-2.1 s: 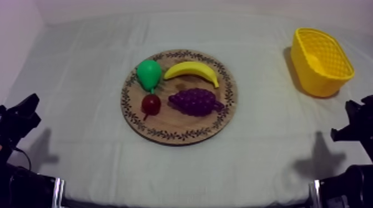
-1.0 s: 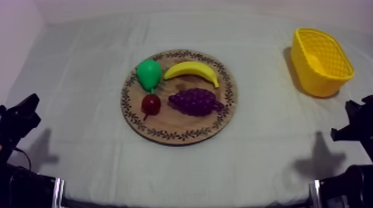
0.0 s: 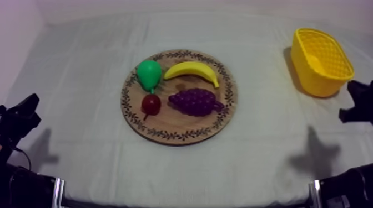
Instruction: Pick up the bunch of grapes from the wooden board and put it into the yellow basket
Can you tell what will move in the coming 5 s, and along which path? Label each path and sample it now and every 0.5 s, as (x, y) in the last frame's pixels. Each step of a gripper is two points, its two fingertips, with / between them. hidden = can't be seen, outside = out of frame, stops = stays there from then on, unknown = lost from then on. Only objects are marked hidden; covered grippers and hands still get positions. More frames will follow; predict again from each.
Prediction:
purple bunch of grapes: (196, 102) (196, 102) (196, 102) (196, 102) (196, 102) (196, 102) (196, 102) (196, 102) (196, 102) (196, 100) (199, 89)
robot's right gripper: (354, 89)/(354, 89) (342, 29)/(343, 28) outside outside (209, 21)/(209, 20) (190, 54)/(190, 54) (189, 72)/(202, 37) (196, 83)/(207, 46) (199, 102)/(207, 68) (194, 112)/(202, 80) (194, 108)/(199, 88)

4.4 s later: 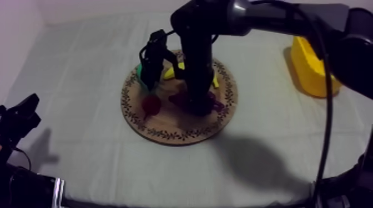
purple bunch of grapes: (196, 102) (198, 91) (200, 80) (236, 28) (292, 11) (329, 20) (330, 42) (317, 60) (315, 64) stops
robot's right gripper: (195, 111)/(202, 78) (194, 110)/(199, 88) (199, 92)/(205, 72) (231, 42)/(242, 23) (284, 7)/outside (322, 13)/(341, 12) (324, 43)/(341, 41) (307, 49)/(331, 46) (315, 40)/(341, 38) (337, 38)/(364, 38) (349, 50)/outside

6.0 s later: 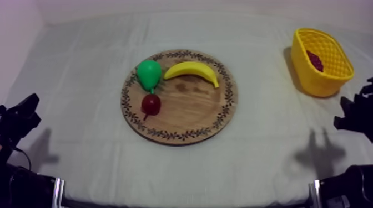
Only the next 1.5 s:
robot's right gripper: (344, 102)/(360, 99) (349, 104)/(350, 104) (348, 106)/(349, 106) unknown

